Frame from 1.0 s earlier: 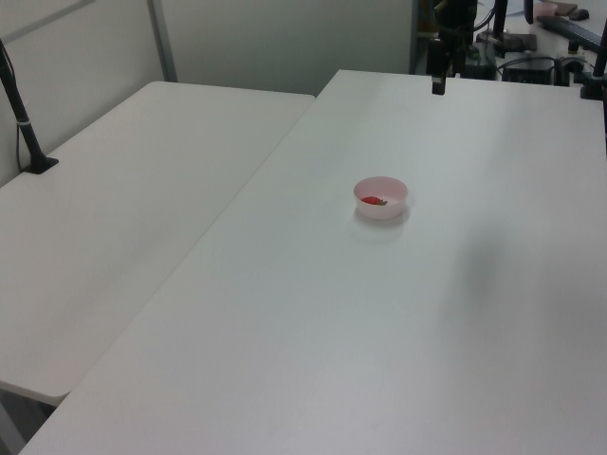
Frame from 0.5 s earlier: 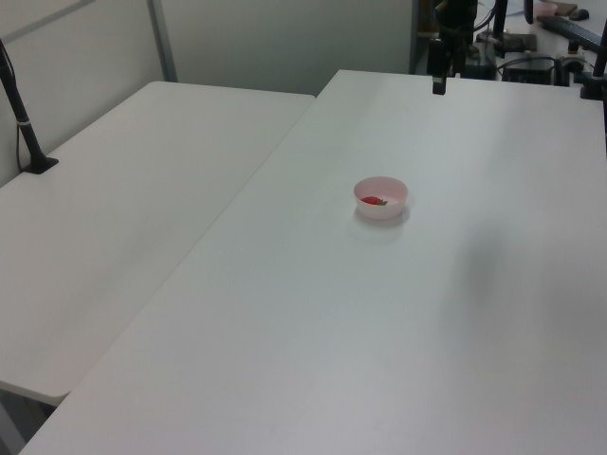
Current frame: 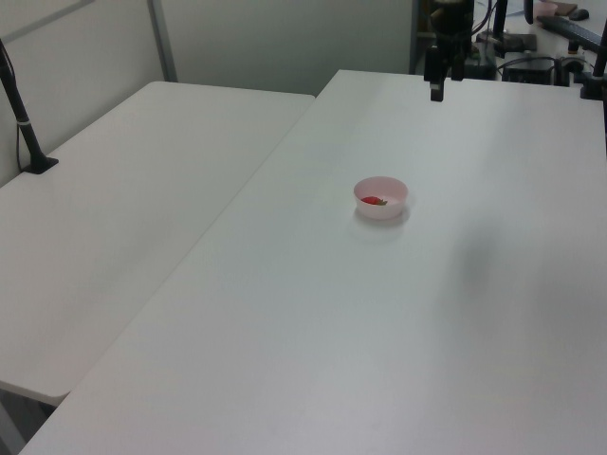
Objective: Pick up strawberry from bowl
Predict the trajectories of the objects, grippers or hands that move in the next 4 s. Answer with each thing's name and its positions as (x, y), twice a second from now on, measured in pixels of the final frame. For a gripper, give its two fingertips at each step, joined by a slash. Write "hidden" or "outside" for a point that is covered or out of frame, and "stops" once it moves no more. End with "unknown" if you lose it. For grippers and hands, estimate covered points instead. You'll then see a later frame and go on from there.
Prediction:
red strawberry: (374, 203) (374, 203) (374, 203) (374, 203) (376, 199) (389, 182) (409, 157) (419, 149) (429, 150)
gripper: (455, 82)/(437, 101) (421, 115)/(391, 128) (402, 156)/(371, 163) (389, 188)/(362, 194) (385, 203)/(367, 207) (395, 174)/(379, 179) (412, 152)/(399, 158) (421, 148)/(411, 154) (422, 123)/(402, 139)

